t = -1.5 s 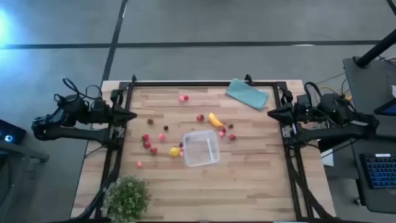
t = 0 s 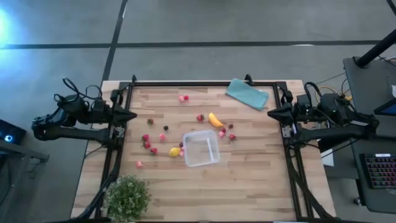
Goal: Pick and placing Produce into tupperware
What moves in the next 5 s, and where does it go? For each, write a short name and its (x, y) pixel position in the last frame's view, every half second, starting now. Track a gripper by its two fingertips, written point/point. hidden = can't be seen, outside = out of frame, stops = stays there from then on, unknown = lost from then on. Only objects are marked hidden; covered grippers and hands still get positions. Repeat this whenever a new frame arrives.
robot's left gripper: (139, 116)/(139, 116) (139, 116)/(139, 116) (139, 116)/(139, 116) (121, 96)/(121, 96) (79, 82)/(79, 82) (77, 76)/(77, 76) (117, 83)/(117, 83) (150, 91)/(150, 91) (164, 103)/(164, 103) (162, 104)/(162, 104) (164, 107)/(164, 107)
robot's right gripper: (267, 115)/(267, 114) (267, 115)/(267, 114) (268, 114)/(267, 113) (266, 105)/(265, 104) (252, 105)/(251, 104) (242, 101)/(242, 100) (230, 100)/(231, 99) (227, 104)/(230, 101) (220, 112)/(225, 108) (214, 119)/(220, 114) (210, 122)/(216, 117)

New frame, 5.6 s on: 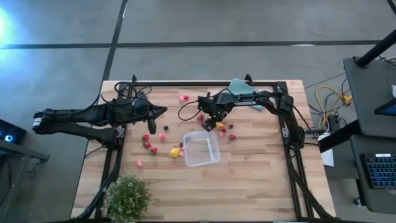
robot's right gripper: (211, 125)/(216, 120) (212, 123)/(215, 120) (211, 123)/(216, 118) (212, 123)/(216, 118) (213, 118)/(216, 115) (212, 121)/(219, 114) (211, 125)/(217, 117) (212, 124)/(216, 118) (212, 123)/(215, 119) (213, 120)/(216, 116) (199, 134)/(202, 130)

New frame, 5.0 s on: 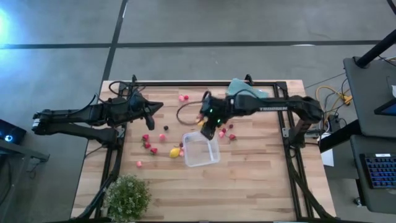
yellow banana: (209, 123) (202, 145) (200, 147) stops
red strawberry: (233, 137) (233, 137) (233, 137) (233, 137) hidden hidden hidden hidden hidden hidden (209, 148)
robot's left gripper: (161, 103)/(161, 103) (164, 127)/(164, 127) (165, 128)/(165, 128) (171, 132)/(171, 132) (179, 130)/(179, 130) (164, 123)/(164, 123) (164, 124)/(164, 124) (165, 125)/(165, 125) (157, 124)/(157, 124) (149, 125)/(149, 125) (143, 124)/(143, 124)
robot's right gripper: (201, 132)/(204, 128) (198, 150)/(201, 146) (198, 147)/(205, 141) (228, 137)/(236, 129) (231, 141)/(238, 135) (228, 139)/(235, 134) (227, 139)/(232, 135) (229, 139)/(233, 136) (207, 141)/(210, 137) (199, 149)/(204, 143) (221, 130)/(222, 121)

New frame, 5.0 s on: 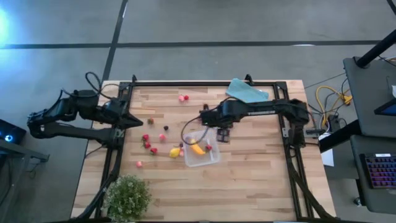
robot's left gripper: (143, 123)/(143, 123) (146, 112)/(146, 112) (146, 107)/(146, 107) stops
robot's right gripper: (222, 130)/(223, 120) (231, 126)/(229, 117) (232, 129)/(230, 121) (233, 131)/(231, 123) (232, 132)/(230, 125) (230, 132)/(228, 124) (230, 130)/(229, 125) (231, 129)/(230, 125) (231, 129)/(230, 125) (233, 128)/(232, 125) (229, 124)/(229, 121)

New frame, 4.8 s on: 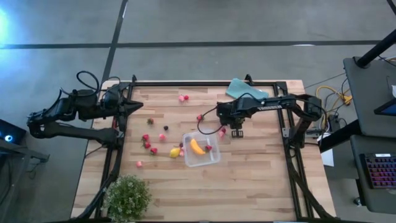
robot's right gripper: (232, 126)/(232, 123) (221, 126)/(222, 123) (213, 137)/(213, 133) (203, 145)/(204, 141) (204, 145)/(206, 138) (225, 135)/(228, 127) (225, 134)/(227, 126) (224, 132)/(225, 125) stops

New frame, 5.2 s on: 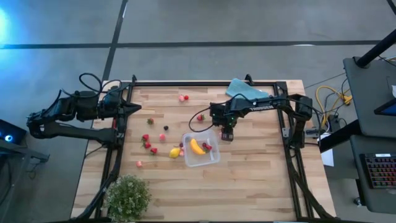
robot's right gripper: (224, 133)/(224, 128) (223, 141)/(223, 134) (220, 144)/(219, 136) (219, 144)/(217, 137) (221, 144)/(219, 137) (221, 143)/(219, 136) stops

